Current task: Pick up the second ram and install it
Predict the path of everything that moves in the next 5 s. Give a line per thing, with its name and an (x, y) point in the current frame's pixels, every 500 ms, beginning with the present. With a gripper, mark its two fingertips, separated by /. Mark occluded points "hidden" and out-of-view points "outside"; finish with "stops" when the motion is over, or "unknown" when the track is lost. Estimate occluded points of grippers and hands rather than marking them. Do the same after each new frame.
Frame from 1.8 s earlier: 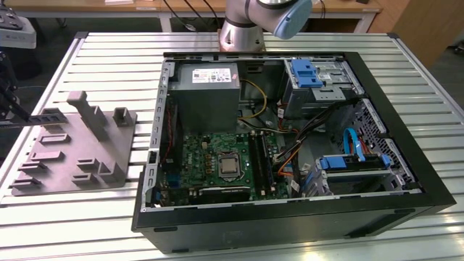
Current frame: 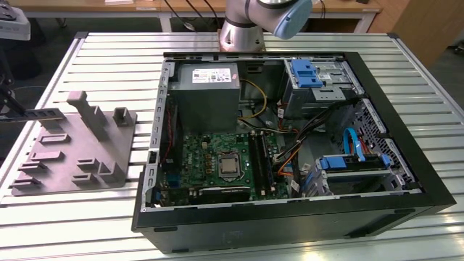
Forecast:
blue RAM stick: (17, 116) (15, 116) (14, 116) (12, 116) (9, 113) (7, 108) (4, 103) (1, 98) stops
gripper: (18, 121)/(17, 123) (15, 119)/(15, 121) (13, 122)/(12, 123) (11, 124)/(10, 126) (5, 118)/(4, 120) outside outside outside outside outside (3, 101)/(2, 103)

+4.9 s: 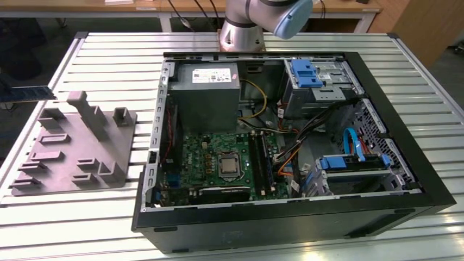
blue RAM stick: (0, 95) (11, 95) (20, 95) (28, 95) (37, 94) (46, 94) (55, 94) (62, 94) (69, 93) (77, 93) (85, 93)
gripper: (1, 101)/outside (12, 101)/(11, 102) (22, 100)/(21, 102) (31, 99)/(30, 101) (40, 99)/(39, 101) (48, 98)/(48, 100) (56, 98)/(56, 100) (64, 98)/(64, 99) (72, 97)/(71, 99) (79, 97)/(79, 98) (87, 96)/(87, 98)

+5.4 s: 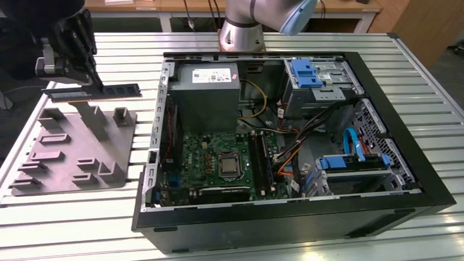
blue RAM stick: (92, 93) (99, 92) (106, 92) (112, 92) (119, 92) (125, 92) (131, 92) (138, 91) (146, 91) (154, 91) (161, 90)
gripper: (93, 96)/(92, 98) (100, 96)/(100, 97) (107, 95)/(107, 97) (114, 95)/(114, 96) (121, 94)/(121, 96) (128, 94)/(127, 96) (134, 94)/(134, 95) (141, 93)/(141, 95) (148, 93)/(148, 94) (155, 92)/(155, 94) (162, 92)/(162, 94)

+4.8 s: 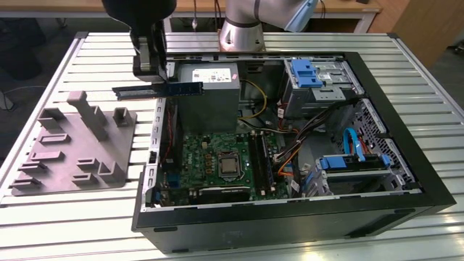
blue RAM stick: (158, 91) (165, 90) (172, 90) (179, 90) (186, 90) (193, 90) (199, 90) (206, 89) (212, 89) (220, 89) (227, 89)
gripper: (159, 92)/(159, 94) (167, 92)/(167, 93) (174, 91)/(174, 93) (181, 91)/(181, 93) (188, 90)/(188, 92) (195, 90)/(195, 92) (201, 90)/(202, 91) (208, 89)/(208, 91) (215, 89)/(216, 91) (223, 89)/(223, 90) (229, 88)/(229, 90)

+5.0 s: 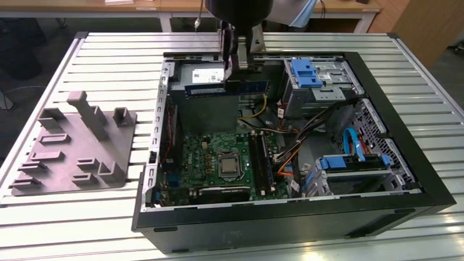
blue RAM stick: (227, 89) (233, 89) (238, 89) (244, 90) (250, 90) (255, 91) (255, 94) (254, 98) (254, 102) (254, 106) (253, 109)
gripper: (229, 88)/(229, 90) (235, 88)/(235, 90) (241, 88)/(241, 90) (247, 88)/(248, 89) (254, 88)/(254, 89) (259, 88)/(259, 90) (259, 92)/(260, 93) (259, 96)/(259, 98) (259, 100)/(259, 102) (258, 104)/(259, 106) (258, 107)/(258, 109)

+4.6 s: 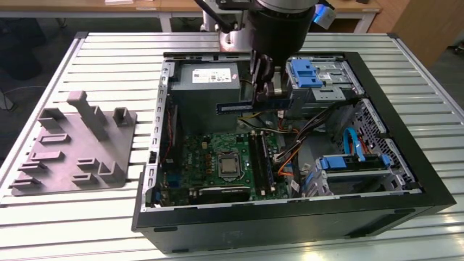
blue RAM stick: (254, 107) (253, 109) (253, 112) (253, 114) (252, 117) (252, 120) (252, 124) (252, 127) (252, 130) (251, 132) (251, 134)
gripper: (258, 105)/(258, 106) (258, 108)/(258, 109) (257, 111)/(258, 112) (257, 113)/(257, 115) (257, 116)/(257, 117) (257, 119)/(257, 120) (258, 125)/(258, 127) (258, 129)/(258, 131) (258, 130)/(258, 132) (258, 133)/(258, 135) (257, 136)/(258, 137)

